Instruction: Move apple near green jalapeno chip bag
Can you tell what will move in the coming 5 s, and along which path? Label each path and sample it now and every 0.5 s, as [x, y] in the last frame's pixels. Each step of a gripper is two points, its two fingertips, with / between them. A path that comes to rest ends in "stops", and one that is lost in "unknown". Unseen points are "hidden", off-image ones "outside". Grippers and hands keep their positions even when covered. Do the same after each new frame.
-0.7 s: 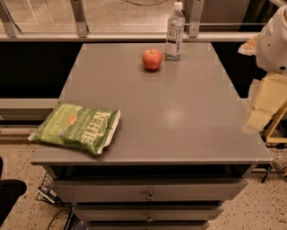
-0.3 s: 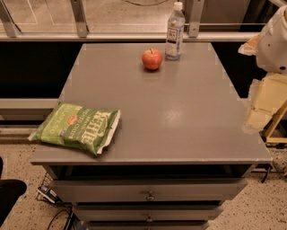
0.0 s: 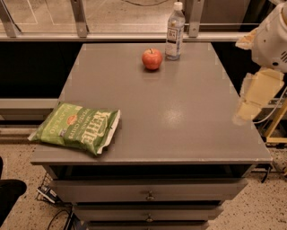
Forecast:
red apple: [152, 59] [152, 59] [152, 59] [152, 59] [152, 59] [152, 59] [152, 59] [150, 59] [142, 58] [142, 58] [139, 59]
robot gripper: [238, 121]/[237, 44] [203, 91]/[222, 29] [177, 70]/[206, 19] [162, 59]/[197, 14] [156, 58]/[190, 16] [146, 59]/[179, 21] [136, 65]/[165, 32] [131, 69]/[158, 40] [128, 71]/[154, 44] [130, 68]/[145, 51] [131, 66]/[140, 54]

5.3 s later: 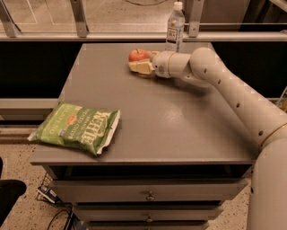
red apple: [139, 59] [137, 59] [142, 53] [150, 44] [160, 44] [160, 72] [153, 102] [146, 125] [143, 135] stops
robot gripper: [130, 66]/[139, 54] [129, 65]/[137, 54] [133, 60]/[141, 48] [141, 52]/[149, 40] [149, 53]/[157, 40] [149, 83]/[157, 66] [143, 116]/[150, 94] [138, 141]/[144, 114] [135, 152]/[141, 123] stops

